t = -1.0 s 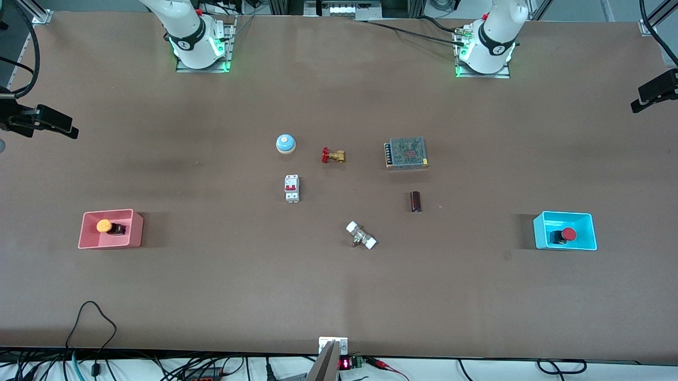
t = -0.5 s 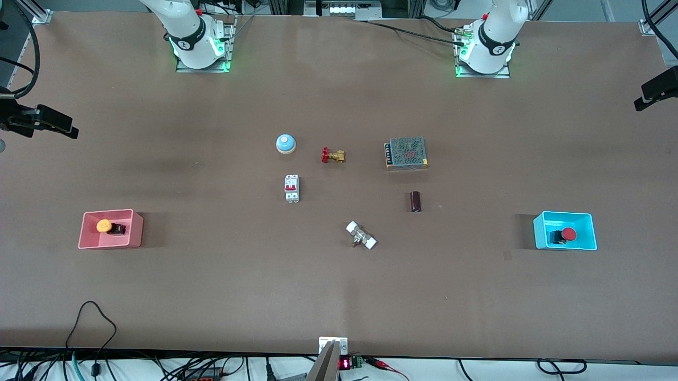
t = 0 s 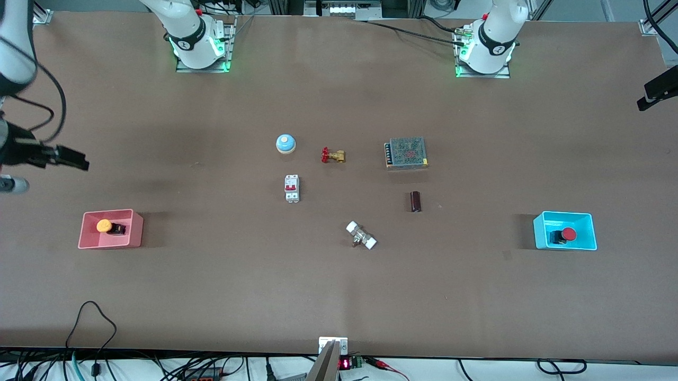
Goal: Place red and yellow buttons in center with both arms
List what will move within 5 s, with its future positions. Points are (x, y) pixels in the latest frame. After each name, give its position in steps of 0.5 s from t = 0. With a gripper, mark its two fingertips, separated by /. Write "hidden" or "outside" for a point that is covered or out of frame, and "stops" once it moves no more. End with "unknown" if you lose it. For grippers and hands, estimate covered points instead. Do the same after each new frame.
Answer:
yellow push button: (109, 226) (109, 226) (109, 226) (109, 226) (109, 226) (109, 226) (109, 226) (108, 226) (98, 224) (90, 222) (146, 213)
red push button: (565, 235) (565, 235) (565, 235) (565, 235) (565, 235) (565, 235) (565, 235) (565, 235) (565, 235) (564, 235) (545, 237)
robot's left gripper: (641, 107)/outside (641, 107)/outside (641, 107)/outside (638, 116)/outside (580, 193)/(618, 193) (552, 220)/(582, 223) (560, 233)/(590, 236) (558, 235)/(586, 237) (554, 234)/(581, 236) (558, 237)/(569, 238) (573, 236)/(585, 237)
robot's right gripper: (47, 165)/(85, 167) (63, 201)/(97, 204) (77, 218)/(109, 218) (86, 222)/(117, 222) (89, 227)/(120, 226) (91, 228)/(121, 226) (95, 228)/(121, 226) (103, 228)/(119, 227) (104, 229)/(117, 228) (80, 225)/(95, 224) (121, 215)/(136, 214)

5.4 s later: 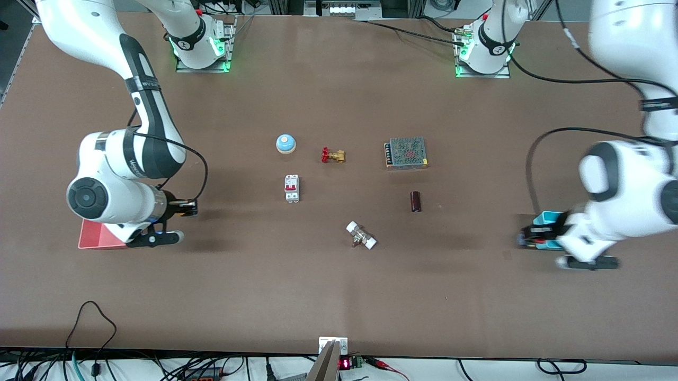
yellow push button: (186, 206) (211, 208) (234, 208) stops
red push button: (531, 238) (475, 218) (449, 203) stops
robot's left gripper: (526, 238)/(539, 238) (471, 219)/(484, 218) (446, 202)/(457, 201) (445, 202)/(457, 201) (443, 206)/(454, 205) (437, 210)/(465, 206) (478, 209)/(510, 206) (539, 190)/(575, 189) (562, 158)/(600, 158) (577, 133)/(618, 133) (584, 100)/(625, 99)
robot's right gripper: (179, 209)/(192, 208) (203, 211)/(216, 211) (226, 211)/(239, 211) (232, 209)/(245, 210) (225, 211)/(249, 213) (192, 205)/(224, 208) (152, 179)/(187, 185) (100, 173)/(137, 181) (32, 149)/(73, 153) (41, 140)/(82, 142) (39, 130)/(81, 132)

